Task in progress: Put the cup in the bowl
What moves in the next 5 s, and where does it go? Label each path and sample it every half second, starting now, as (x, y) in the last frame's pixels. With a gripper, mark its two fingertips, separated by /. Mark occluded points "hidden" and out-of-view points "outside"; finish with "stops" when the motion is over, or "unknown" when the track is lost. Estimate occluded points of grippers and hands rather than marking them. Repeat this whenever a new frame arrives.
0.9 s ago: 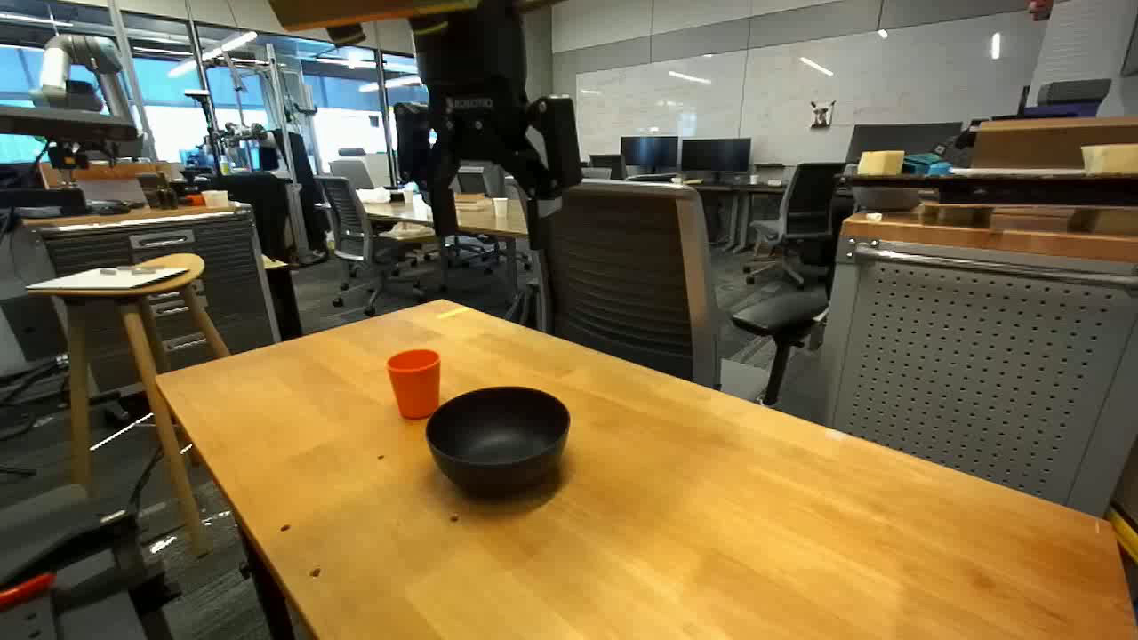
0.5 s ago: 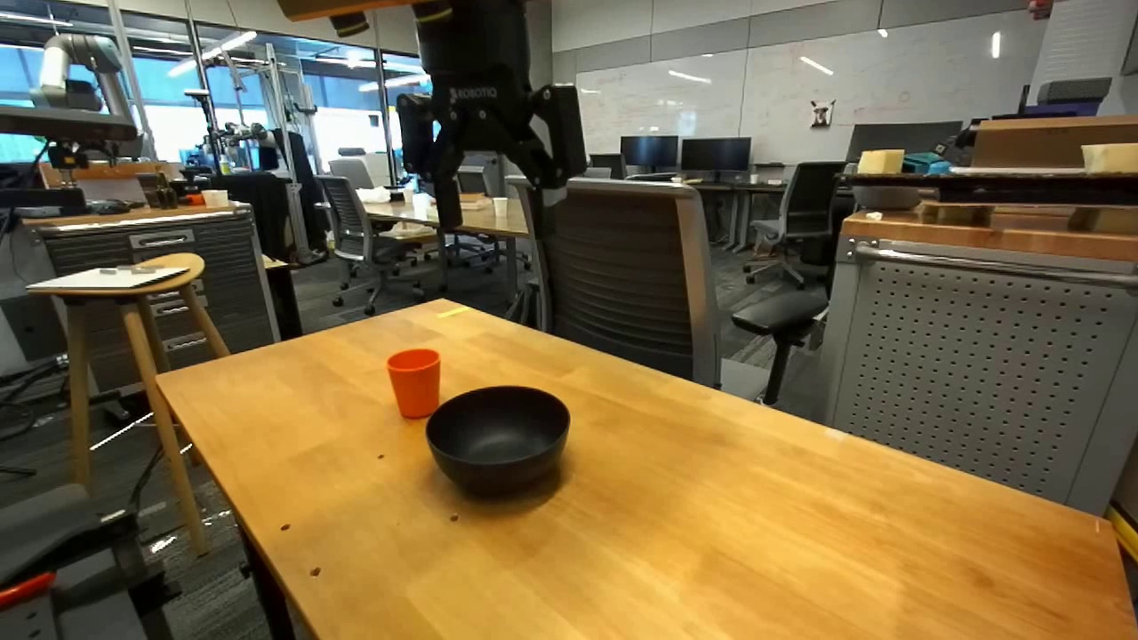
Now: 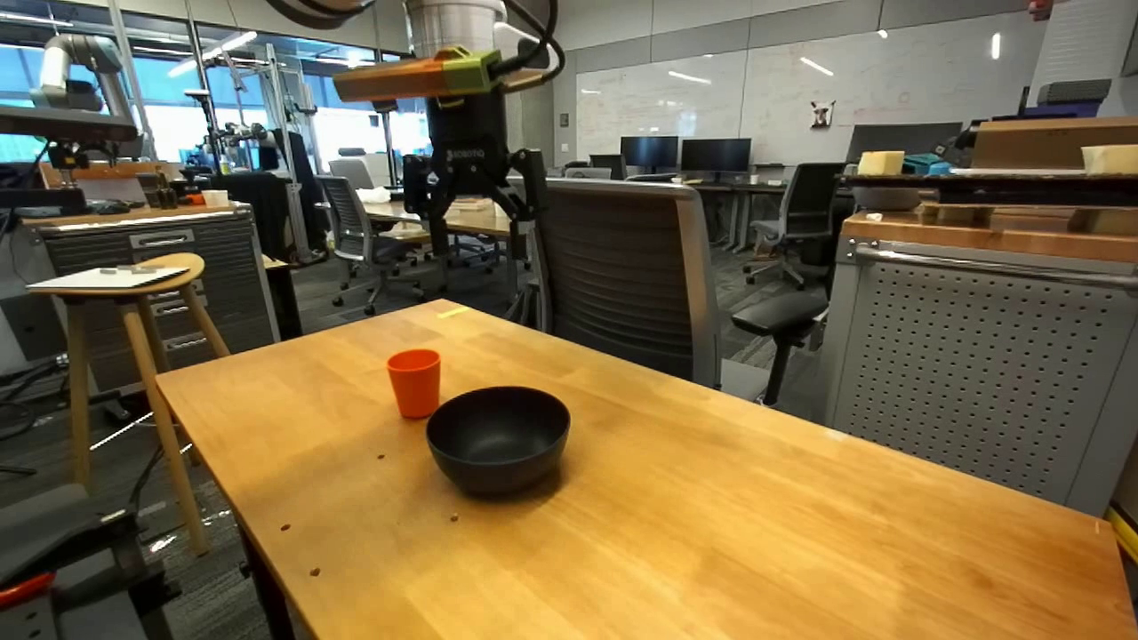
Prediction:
orange cup: (414, 384) (414, 384) (414, 384) (414, 384) (414, 384) (414, 384) (409, 382) (422, 351) (446, 374) (470, 401) (492, 425)
gripper: (519, 259)/(446, 257) (505, 310)/(444, 305) (504, 355)/(448, 343) (483, 336)/(429, 318) (470, 357)/(417, 336) (454, 380)/(411, 361) (432, 386)/(419, 380) (446, 356)/(442, 355) (490, 328)/(486, 327) (487, 388)/(484, 387) (512, 425)/(507, 423)

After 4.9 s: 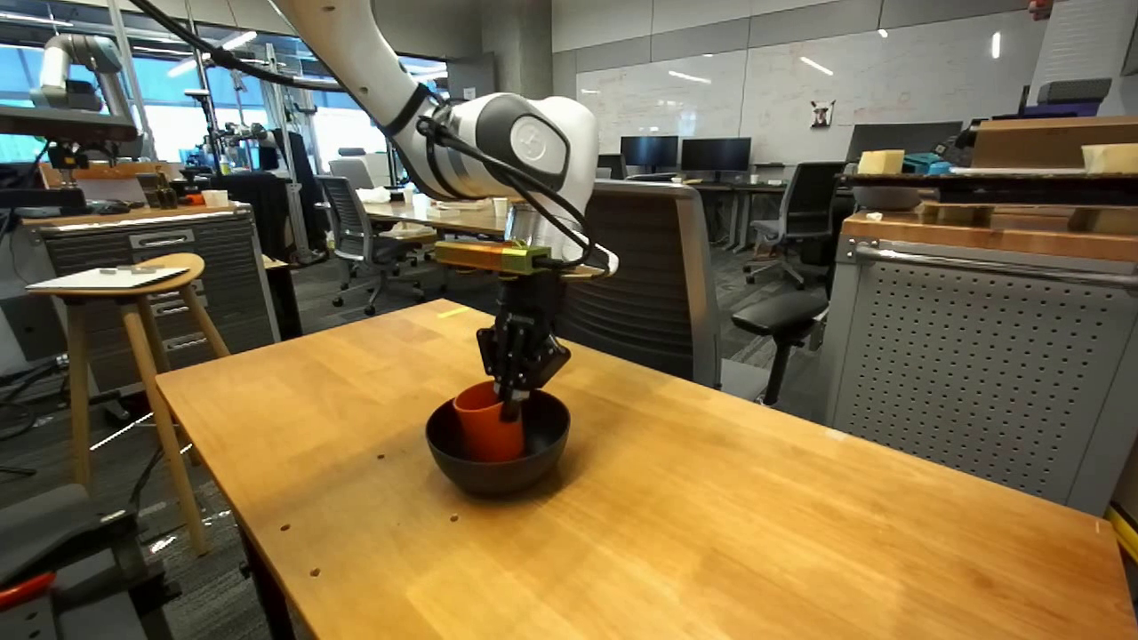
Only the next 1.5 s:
gripper: (508, 422)/(505, 421) (533, 421)/(502, 410) (555, 285)/(495, 286) (519, 203)/(455, 214)

